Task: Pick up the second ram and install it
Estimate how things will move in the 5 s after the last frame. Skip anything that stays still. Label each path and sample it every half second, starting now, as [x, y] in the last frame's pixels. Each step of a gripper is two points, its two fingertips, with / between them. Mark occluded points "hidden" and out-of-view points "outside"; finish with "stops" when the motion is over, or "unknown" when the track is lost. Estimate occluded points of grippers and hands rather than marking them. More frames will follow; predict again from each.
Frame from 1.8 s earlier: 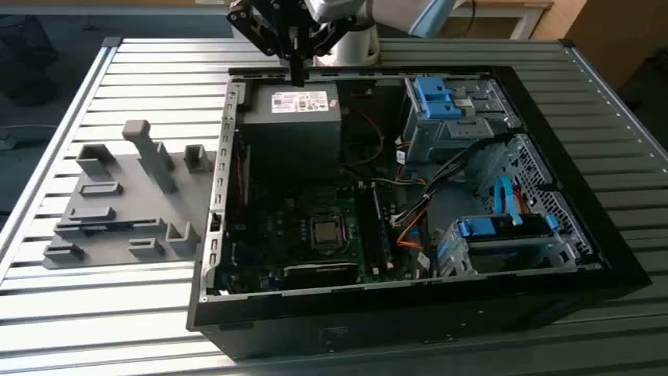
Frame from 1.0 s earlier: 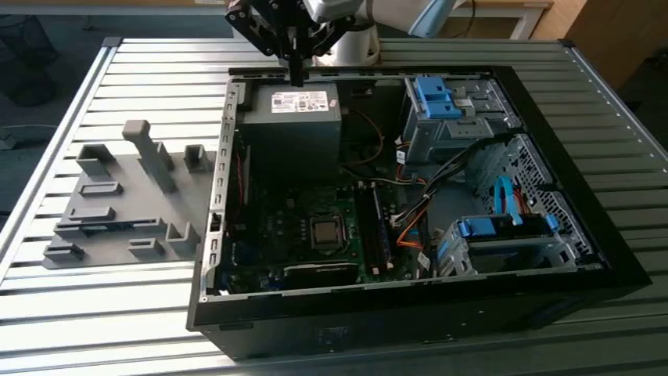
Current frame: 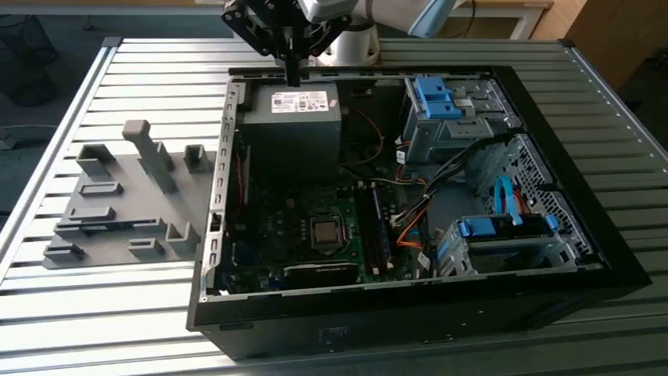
gripper: [294, 89]/[294, 89] [293, 89]/[292, 89] [291, 89]/[291, 89] [290, 90]/[290, 90] [289, 90]/[288, 90] [287, 90]/[287, 90] [285, 90]/[285, 90] [283, 90]/[283, 90] stops

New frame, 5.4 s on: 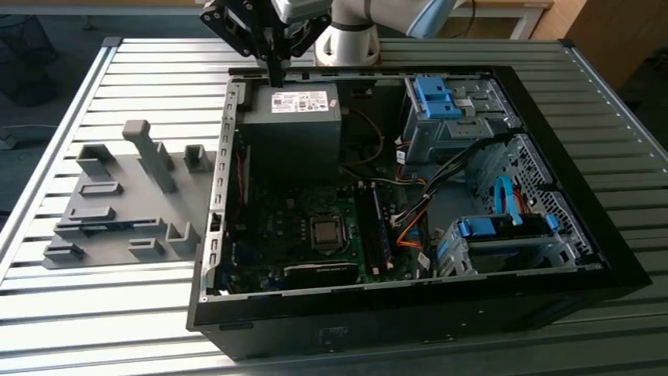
gripper: [278, 90]/[277, 90] [275, 90]/[274, 90] [272, 90]/[272, 90] [269, 91]/[268, 91] [265, 91]/[264, 91] [260, 91]/[260, 91] [257, 91]/[256, 91] [253, 91]/[253, 91] [250, 91]/[249, 91] [246, 91]/[246, 91] [243, 92]/[242, 92]

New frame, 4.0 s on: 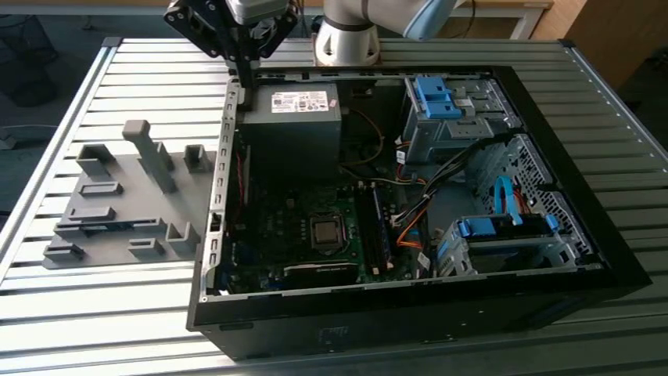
gripper: [250, 91]/[249, 91] [246, 91]/[246, 91] [243, 92]/[242, 92] [240, 92]/[240, 92] [238, 92]/[237, 92] [234, 92]/[234, 92] [232, 92]/[231, 92] [229, 92]/[229, 92] [227, 93]/[226, 93] [224, 93]/[224, 93] [221, 93]/[221, 93]

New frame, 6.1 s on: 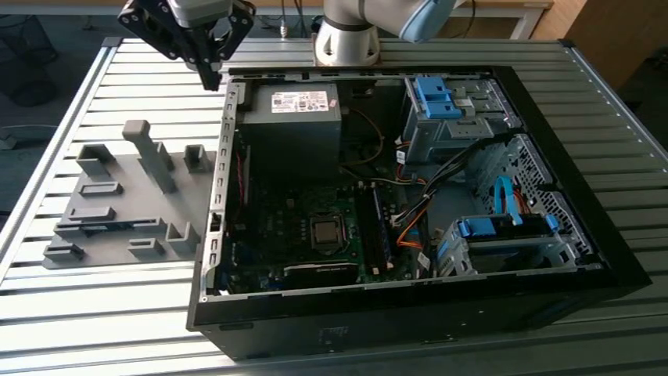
gripper: [214, 93]/[214, 93] [210, 94]/[210, 94] [206, 94]/[205, 94] [201, 94]/[200, 94] [196, 94]/[196, 94] [192, 94]/[191, 94] [188, 95]/[187, 95] [183, 95]/[183, 95] [178, 95]/[178, 95] [173, 95]/[173, 95] [167, 96]/[166, 96]

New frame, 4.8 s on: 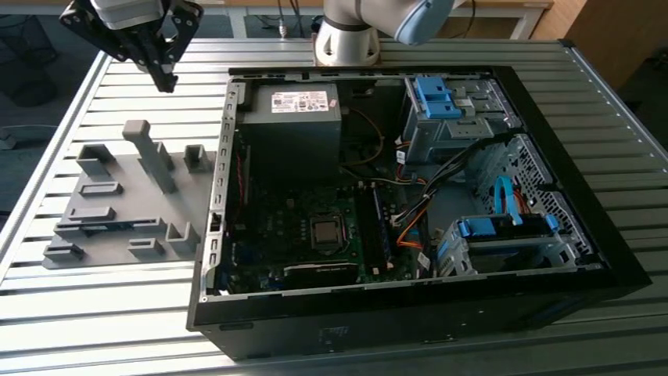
gripper: [170, 96]/[169, 96] [159, 96]/[158, 96] [146, 97]/[145, 97] [137, 101]/[136, 101] [134, 106]/[133, 106] [129, 111]/[129, 111] [120, 114]/[119, 114] [115, 114]/[115, 114] [115, 114]/[115, 114] [111, 115]/[110, 115] [104, 117]/[104, 117]

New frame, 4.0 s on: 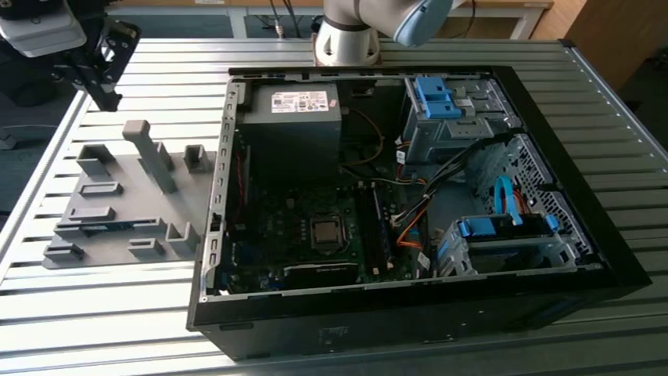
gripper: [115, 114]/[115, 114] [111, 115]/[110, 115] [104, 117]/[104, 117] [95, 124]/[94, 124] [81, 128]/[80, 128] [66, 133]/[66, 133] [54, 137]/[53, 137] stops

